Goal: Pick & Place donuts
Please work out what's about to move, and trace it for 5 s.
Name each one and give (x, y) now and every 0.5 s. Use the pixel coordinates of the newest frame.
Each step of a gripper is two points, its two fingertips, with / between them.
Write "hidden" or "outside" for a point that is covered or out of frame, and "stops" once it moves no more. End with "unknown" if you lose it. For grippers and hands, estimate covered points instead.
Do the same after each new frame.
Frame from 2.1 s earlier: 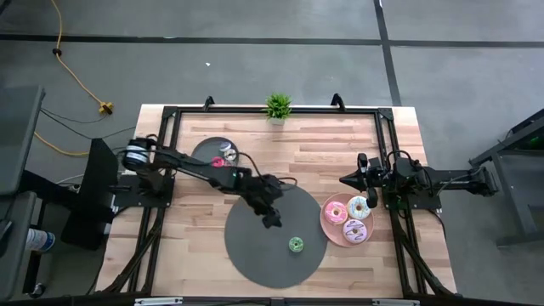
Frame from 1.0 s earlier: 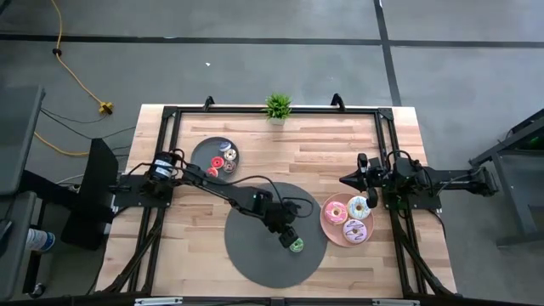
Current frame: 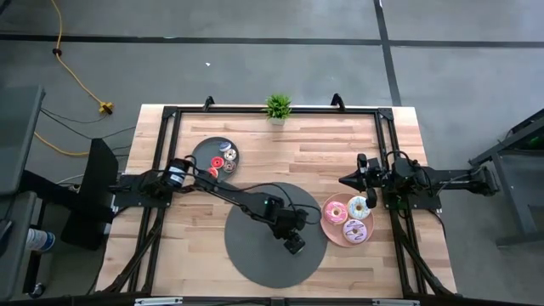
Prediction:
small green donut: (296, 245) (296, 245) (296, 245) (296, 245) (296, 246) (296, 247) (298, 245) (297, 231) (278, 201) (245, 175) (217, 154)
robot's left gripper: (289, 238)/(296, 246) (289, 238)/(296, 246) (289, 238)/(296, 246) (290, 240)/(294, 245) (290, 241)/(293, 244) (291, 242)/(293, 244) (291, 243)/(293, 245) (293, 227)/(294, 229) (276, 197)/(278, 199) (238, 174)/(240, 175) (215, 157)/(217, 156)

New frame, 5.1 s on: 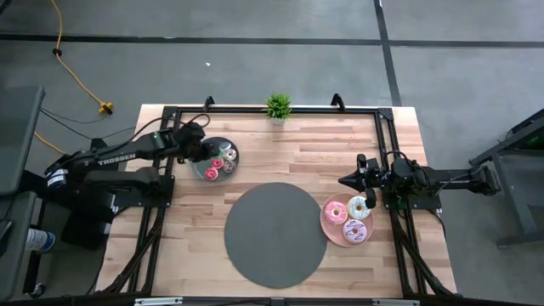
robot's left gripper: (212, 155)/(214, 154) (202, 151)/(204, 150) (200, 150)/(202, 148) (198, 150)/(200, 149) (203, 154)/(205, 153) (205, 154)/(211, 151) (200, 154)/(209, 151) (194, 145)/(204, 142) (201, 151)/(209, 151) (213, 176)/(218, 179) (214, 178)/(218, 180)

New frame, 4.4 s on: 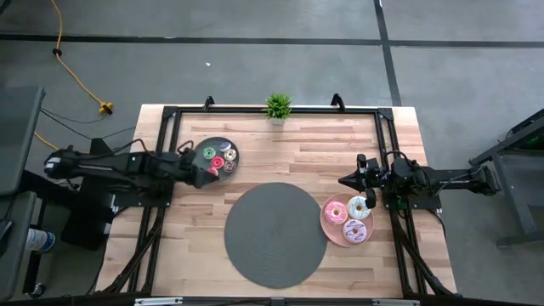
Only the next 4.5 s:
robot's left gripper: (213, 173)/(218, 176) (214, 179)/(219, 181) (215, 180)/(214, 182) (216, 182)/(213, 187) (217, 178)/(214, 189) (217, 177)/(215, 189) (216, 183)/(216, 184) stops

